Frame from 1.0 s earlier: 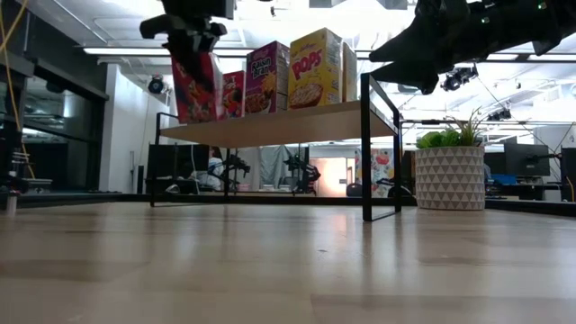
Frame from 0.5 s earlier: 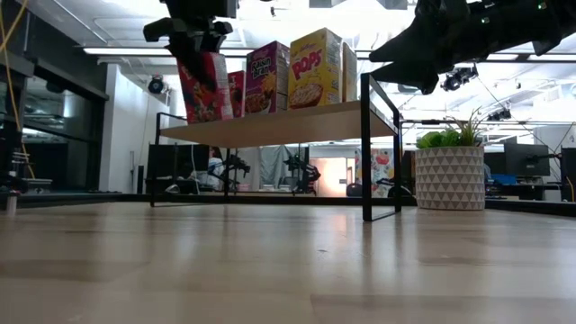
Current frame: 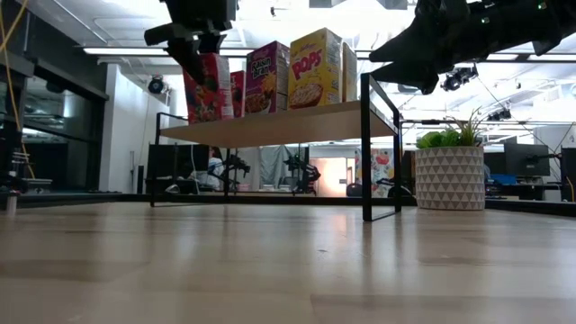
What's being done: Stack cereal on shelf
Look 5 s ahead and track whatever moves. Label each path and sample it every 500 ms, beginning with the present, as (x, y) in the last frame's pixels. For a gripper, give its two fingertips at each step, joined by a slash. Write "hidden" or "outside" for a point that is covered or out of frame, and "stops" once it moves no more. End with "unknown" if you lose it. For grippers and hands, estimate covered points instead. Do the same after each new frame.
red Froot Loops cereal box: (208, 88) (215, 89) (222, 90) stops
robot's left gripper: (217, 77)/(203, 84) (226, 59)/(214, 67) (225, 45)/(214, 55) outside (193, 8)/(192, 6) (158, 34)/(158, 34) (153, 62)/(153, 62) stops
robot's right gripper: (370, 58)/(370, 75) (370, 58)/(370, 75) (370, 59)/(370, 76) (369, 63)/(371, 77) (383, 41)/(382, 57) (390, 31)/(388, 49) (391, 32)/(389, 49) (421, 71)/(421, 74) (441, 89)/(440, 89) (456, 76)/(456, 76) (445, 100)/(445, 100)

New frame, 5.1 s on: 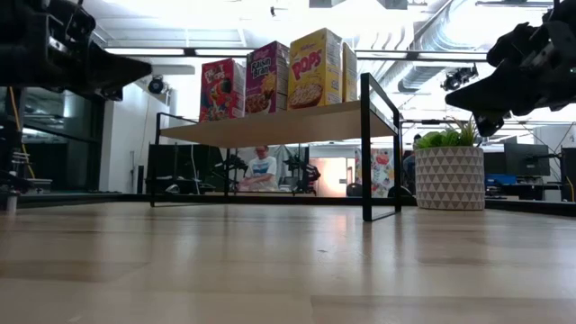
robot's right gripper: (446, 100)/(446, 100) (448, 91)/(448, 91) (450, 79)/(450, 79) stops

